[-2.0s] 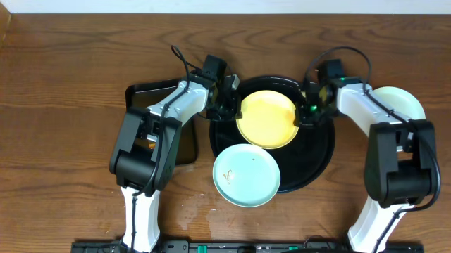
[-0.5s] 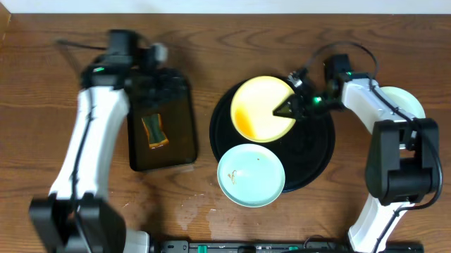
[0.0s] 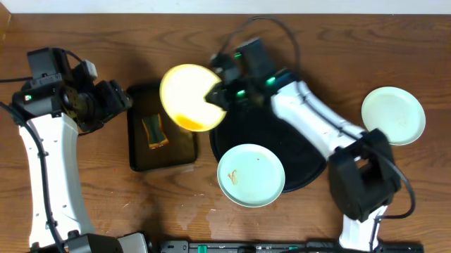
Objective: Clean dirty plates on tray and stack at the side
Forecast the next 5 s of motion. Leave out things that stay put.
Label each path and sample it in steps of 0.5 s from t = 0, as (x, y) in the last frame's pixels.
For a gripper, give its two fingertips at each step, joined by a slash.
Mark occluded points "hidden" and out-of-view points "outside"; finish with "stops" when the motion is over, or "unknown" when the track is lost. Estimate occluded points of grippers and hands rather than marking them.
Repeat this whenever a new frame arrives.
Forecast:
yellow plate: (193, 98) (161, 98) (163, 93) (251, 60) (345, 64) (362, 79) (380, 93) (391, 105) (386, 107) stops
robot's left gripper: (110, 106)/(134, 102) (109, 108)/(133, 105) (109, 108)/(133, 105) (139, 92)/(161, 94) (178, 85)/(199, 93) stops
robot's right gripper: (205, 98)/(207, 96) (177, 96)/(179, 93) (181, 91)/(184, 88) (268, 66)/(271, 66) (360, 75)/(363, 76) (422, 107)/(423, 109) (415, 127)/(416, 130) (406, 105)/(414, 121) (357, 110)/(369, 118) (285, 167)/(296, 166) (282, 172)/(282, 172)

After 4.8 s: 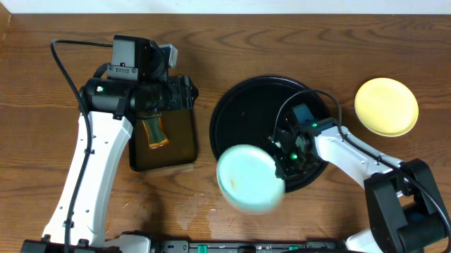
light green plate: (250, 179) (258, 164) (266, 149) (273, 135) stops
robot's left gripper: (177, 88)/(198, 96) (177, 88)/(198, 96) (168, 91)/(190, 98) (155, 102)/(179, 106) (143, 126)/(163, 125) (158, 126)/(160, 126) (149, 116)/(163, 118) (152, 134)/(168, 136) (161, 140)/(163, 141) (154, 124)/(163, 125) (154, 122)/(166, 123)
robot's right gripper: (279, 177)/(279, 177) (298, 135)/(298, 135) (303, 125)/(303, 125) (305, 130)/(305, 130) (303, 134)/(309, 133) stops

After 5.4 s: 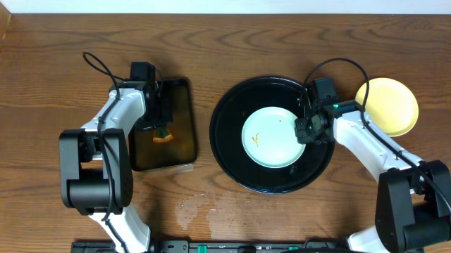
green and orange sponge: (161, 127) (166, 125) (211, 112) (267, 115) (281, 123) (267, 128) (257, 131) (265, 132) (257, 135) (271, 135) (274, 143)
robot's left gripper: (162, 123)/(163, 124) (160, 118)/(161, 118) (214, 102)/(215, 102) (274, 114)/(276, 115) (284, 124)/(285, 125) (262, 121)/(264, 122) (247, 129)/(248, 130) (271, 132)/(272, 133) (248, 140)/(249, 140) (274, 128)/(276, 128) (286, 146)/(287, 146)
robot's right gripper: (302, 135)/(311, 134) (300, 134)/(310, 133) (301, 135)/(301, 135) (302, 135)/(302, 135) stops

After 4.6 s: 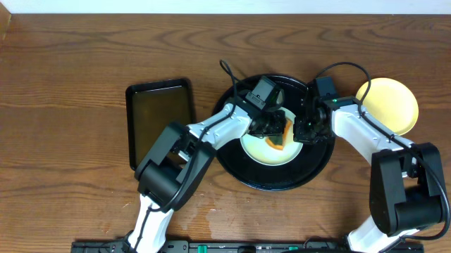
light green plate: (271, 136) (271, 135) (271, 135) (271, 135) (271, 135) (271, 135) (271, 135) (271, 135) (271, 133) (270, 131) (240, 109)
green and orange sponge: (279, 134) (272, 146) (252, 133) (210, 115) (169, 130) (163, 131) stops
robot's left gripper: (284, 131)/(285, 131) (276, 149)/(277, 149) (249, 127)/(250, 127) (207, 107)/(209, 108) (160, 122)/(170, 125) (200, 104)/(217, 112) (241, 128)/(248, 132) (246, 130)/(247, 131) (246, 130)/(247, 131) (236, 127)/(249, 131) (148, 100)/(166, 98)
robot's right gripper: (302, 138)/(302, 138) (302, 139)/(302, 139) (302, 139)/(302, 139) (302, 139)/(302, 139) (302, 138)/(302, 138) (302, 138)/(302, 138) (302, 138)/(302, 138) (299, 140)/(300, 140) (288, 136)/(291, 136) (290, 135)/(291, 135) (270, 110)/(271, 110)

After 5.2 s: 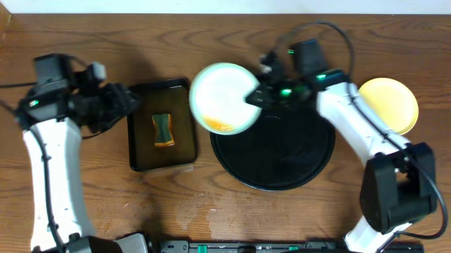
light green plate: (225, 98) (165, 101) (161, 97) (161, 95) (164, 94) (168, 93) (188, 87) (232, 75) (280, 70) (343, 91) (405, 112)
robot's left gripper: (121, 107)/(140, 103) (111, 113)/(130, 109) (111, 113)/(130, 109) (111, 113)/(130, 109) (111, 113)/(130, 109) (111, 113)/(130, 109) (112, 115)/(131, 110) (121, 110)/(140, 108) (150, 102)/(169, 105) (154, 100)/(173, 104) (154, 100)/(173, 104)
robot's right gripper: (241, 98)/(243, 98) (187, 98)/(189, 97) (184, 95)/(186, 93) (186, 91)/(187, 89) (190, 95)/(192, 93) (194, 88)/(195, 86) (198, 89)/(200, 87) (217, 84)/(219, 83) (324, 75)/(325, 76) (426, 111)/(427, 113) (414, 115)/(418, 132)

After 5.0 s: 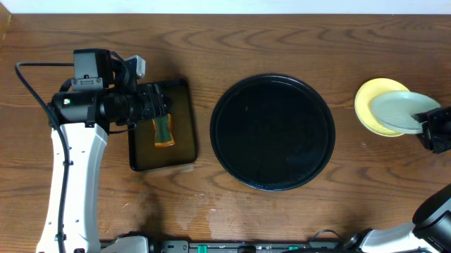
light green plate: (405, 112) (396, 109) (386, 105) stops
robot's left gripper: (154, 100)/(173, 104) (154, 100)/(173, 104) (129, 100)/(155, 105) (103, 104)/(142, 113) (103, 104)/(143, 113) (101, 103)/(145, 114) (101, 103)/(145, 114) (101, 103)/(145, 114) (100, 103)/(145, 114) (91, 99)/(139, 108) (106, 127)/(149, 129)
robot's right gripper: (414, 115)/(418, 132) (393, 103)/(398, 117) (324, 81)/(344, 76) (293, 101)/(327, 80) (302, 116)/(339, 96) (311, 153)/(348, 135) (306, 158)/(343, 142) stops

